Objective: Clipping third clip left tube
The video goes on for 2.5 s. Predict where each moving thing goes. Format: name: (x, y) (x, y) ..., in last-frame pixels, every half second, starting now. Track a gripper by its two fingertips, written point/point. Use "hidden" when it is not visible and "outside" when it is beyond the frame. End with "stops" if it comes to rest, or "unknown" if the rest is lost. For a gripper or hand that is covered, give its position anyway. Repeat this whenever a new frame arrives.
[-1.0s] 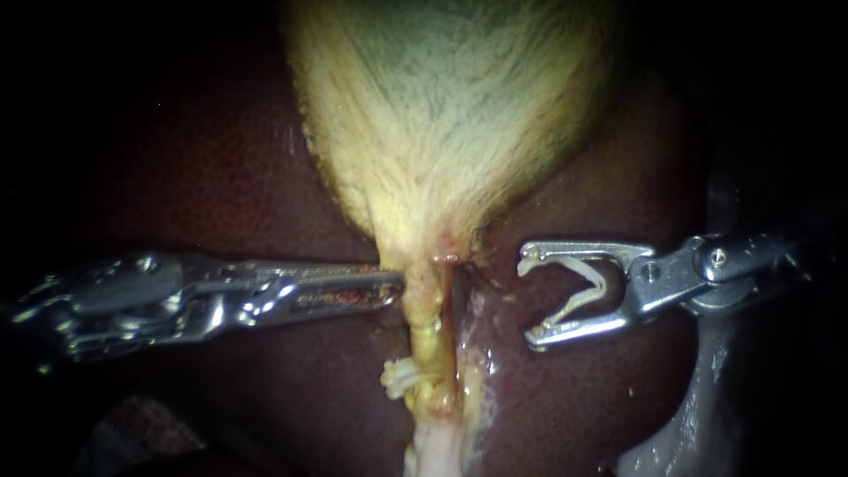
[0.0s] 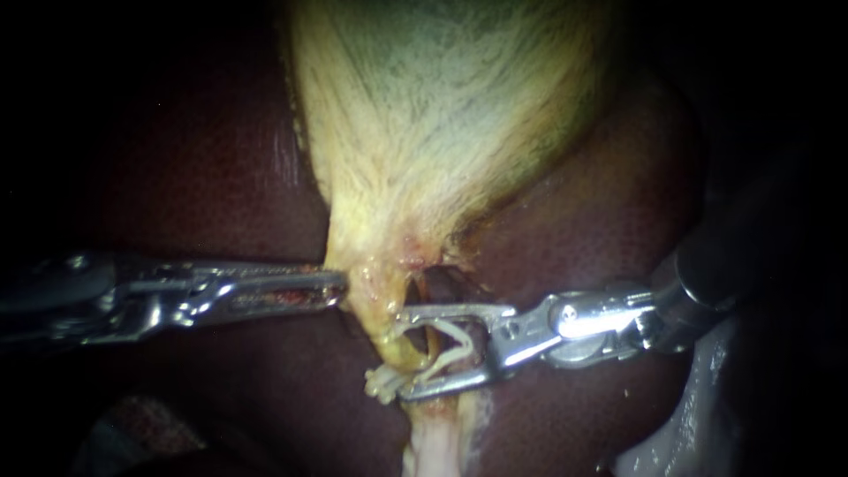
white surgical clip: (436, 350) (432, 339) (420, 340) (407, 341) (397, 341) (394, 335)
left gripper: (346, 280)/(339, 299) (354, 284)/(347, 305) (359, 283)/(352, 305) (363, 283)/(357, 306) (368, 282)/(361, 306) (372, 282)/(364, 305)
right gripper: (396, 315)/(401, 396) (394, 305)/(396, 384) (380, 309)/(384, 384) (366, 312)/(372, 384) (355, 317)/(360, 379) (356, 326)/(354, 350)

